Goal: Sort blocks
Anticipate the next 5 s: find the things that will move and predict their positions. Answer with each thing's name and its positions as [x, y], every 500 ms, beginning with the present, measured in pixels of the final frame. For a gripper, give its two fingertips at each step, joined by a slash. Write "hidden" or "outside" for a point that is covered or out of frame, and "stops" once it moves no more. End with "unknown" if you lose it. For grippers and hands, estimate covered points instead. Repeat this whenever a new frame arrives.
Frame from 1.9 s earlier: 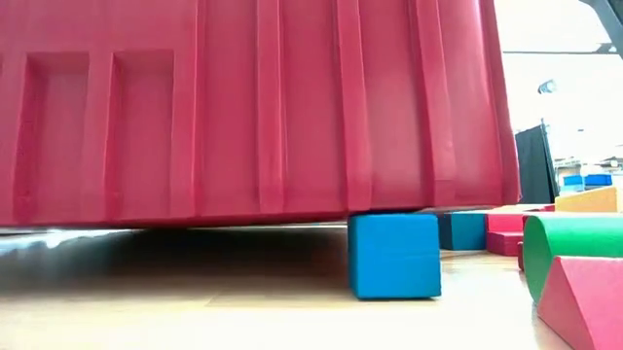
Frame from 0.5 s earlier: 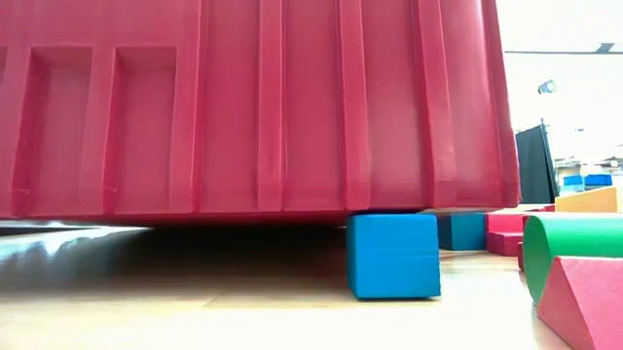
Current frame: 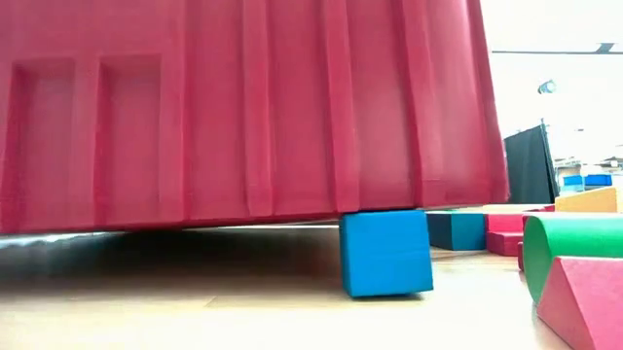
red plastic bin: [239, 110] [214, 112] [214, 110] [206, 111] [198, 110] stops
blue cube block: [386, 254] [340, 255] [337, 256] [325, 255] [311, 254] [314, 254] [310, 254] stops
black robot gripper: outside [397, 27]/[397, 27] [396, 26]/[396, 26] [384, 36]/[384, 36] [373, 40]/[373, 40] [378, 38]/[378, 38] [378, 47]/[378, 47] [380, 52]/[380, 52] [380, 52]/[380, 52] [378, 52]/[378, 52] [371, 50]/[371, 50]

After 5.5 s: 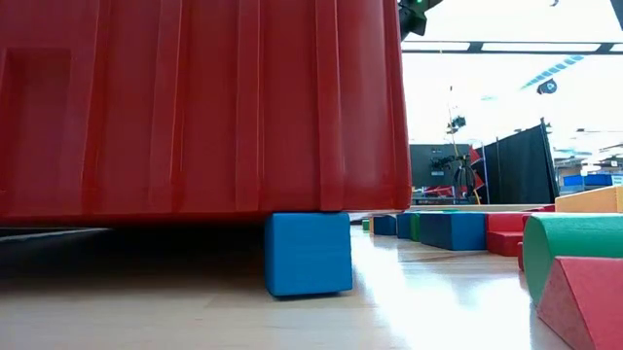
red plastic bin: [201, 108] [231, 108] [281, 109] [281, 109] [267, 114] [230, 125] [188, 134] [199, 138] [194, 140] [216, 146] [218, 148]
blue cube block: [309, 254] [382, 251] [505, 247] [505, 247] [499, 245] stops
black robot gripper: [364, 47]/[364, 47] outside outside outside outside outside [356, 49]/[356, 49] [364, 49]/[364, 49] [364, 49]/[364, 49] [381, 36]/[381, 36] [385, 29]/[385, 29]

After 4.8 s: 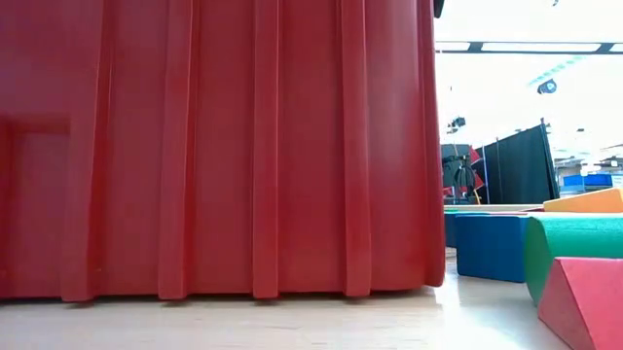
black robot gripper: [385, 29]/[385, 29] outside outside outside outside [444, 0]/[444, 0] [455, 12]/[456, 13] [471, 35]/[473, 36] [473, 76]/[474, 78] [471, 99]/[472, 101] [470, 112]/[471, 115]

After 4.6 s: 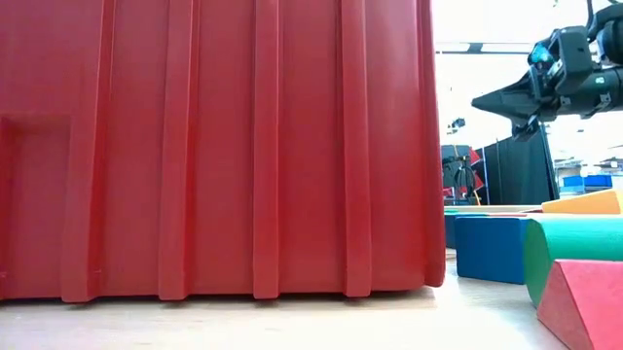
black robot gripper: [471, 102]/[472, 104] [470, 113]/[471, 116] [470, 119]/[471, 122] stops

